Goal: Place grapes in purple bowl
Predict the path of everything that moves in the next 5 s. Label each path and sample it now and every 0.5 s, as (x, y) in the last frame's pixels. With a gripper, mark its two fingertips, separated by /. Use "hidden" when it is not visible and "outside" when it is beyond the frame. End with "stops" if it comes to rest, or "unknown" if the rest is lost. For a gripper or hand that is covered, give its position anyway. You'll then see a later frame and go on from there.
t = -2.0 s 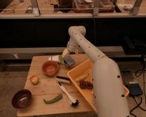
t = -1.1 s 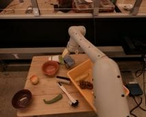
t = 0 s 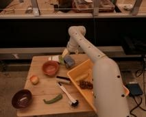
robot's right gripper: (75, 55)/(63, 58) (75, 55)/(63, 58) (76, 57)/(64, 62) (82, 60)/(71, 68) (89, 62)/(79, 70) (88, 63)/(78, 73) (90, 71)/(82, 84) (89, 71)/(83, 84) (87, 73)/(82, 86) (87, 74)/(83, 87) (87, 79)/(84, 91)

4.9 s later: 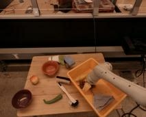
bunch of dark red grapes: (87, 85) (87, 85) (87, 84) (87, 84) (88, 83) (90, 79) (90, 77) (89, 73) (79, 67) (60, 65) (59, 64)
folded gray cloth: (102, 101) (102, 101) (103, 102) (105, 104) stops
robot's right gripper: (87, 78)/(83, 90) (85, 83)/(84, 90) (85, 84)/(85, 87) (86, 84)/(85, 88) (86, 84)/(85, 87) (88, 80)/(87, 83) (89, 78)/(88, 81) (88, 74)/(87, 77) (79, 67)/(78, 71) (60, 65)/(59, 69) (59, 65)/(58, 69)

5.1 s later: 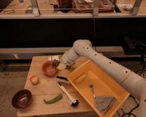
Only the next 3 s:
bunch of dark red grapes: (59, 64) (57, 65) (40, 66) (35, 73) (30, 80) (25, 85) (23, 89)
robot's right gripper: (59, 65)/(58, 69) (57, 65)/(57, 69) (41, 66)/(41, 71) (28, 75)/(28, 79) (28, 80)/(29, 85) (24, 82)/(27, 92) (18, 82)/(24, 97)

